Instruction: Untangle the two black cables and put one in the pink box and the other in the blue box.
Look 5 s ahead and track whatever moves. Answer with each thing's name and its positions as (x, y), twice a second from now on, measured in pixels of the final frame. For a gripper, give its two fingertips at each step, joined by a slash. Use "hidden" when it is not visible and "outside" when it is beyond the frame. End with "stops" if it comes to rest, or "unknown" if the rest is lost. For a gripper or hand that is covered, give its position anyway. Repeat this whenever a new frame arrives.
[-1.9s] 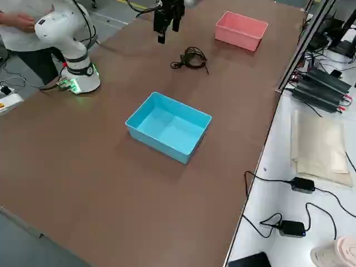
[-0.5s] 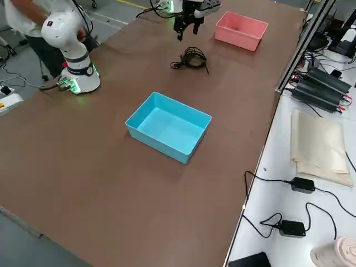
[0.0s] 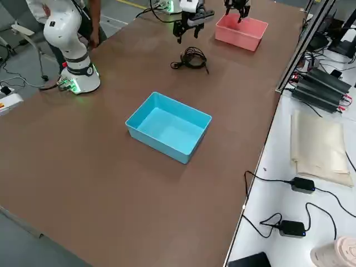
small bundled black cable: (183, 62) (183, 62) (183, 62) (183, 62) (184, 61) (188, 56) (191, 50) (191, 44) (191, 39) (190, 34) (189, 33)
large coiled black cable: (195, 58) (195, 58) (195, 58) (195, 58) (196, 57) (199, 52) (204, 45) (202, 41) (201, 37) (200, 34) (199, 32)
left gripper: (179, 43)/(196, 38) (178, 46)/(194, 42) (177, 47)/(194, 42) (177, 47)/(194, 42) (177, 47)/(194, 42) (178, 46)/(195, 41) (179, 45)/(196, 40) (178, 40)/(196, 37) (178, 35)/(196, 33) (178, 34)/(196, 33) (181, 37)/(193, 36)
right gripper: (226, 16)/(239, 23) (212, 36)/(227, 41) (206, 47)/(219, 52) (201, 56)/(212, 61) (201, 60)/(207, 64) (206, 56)/(208, 58) (211, 48)/(214, 50) (211, 42)/(214, 43) (211, 35)/(214, 36) (211, 31)/(213, 32) (211, 30)/(213, 31)

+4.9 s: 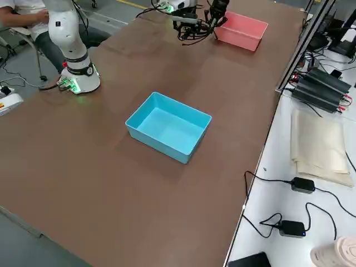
small bundled black cable: (189, 33) (189, 33) (187, 32) (182, 31) (178, 51) (175, 77) (171, 102) (178, 118) (181, 127) stops
large coiled black cable: (199, 32) (200, 32) (202, 32) (209, 34) (219, 28) (230, 21) (240, 14) (242, 25) (244, 32) stops
left gripper: (180, 37)/(194, 36) (182, 39)/(190, 37) (184, 40)/(187, 39) (184, 42)/(186, 41) (185, 62)/(187, 60) (186, 86)/(188, 84) (187, 111)/(190, 108) (184, 116)/(190, 111) (181, 111)/(190, 103) (178, 90)/(190, 81) (175, 71)/(190, 60)
right gripper: (210, 30)/(212, 31) (211, 29)/(214, 30) (214, 29)/(216, 30) (220, 32)/(222, 33) (229, 28)/(231, 29) (239, 21)/(241, 22) (249, 15)/(251, 16) (250, 7)/(258, 12) (251, 3)/(263, 10) outside outside

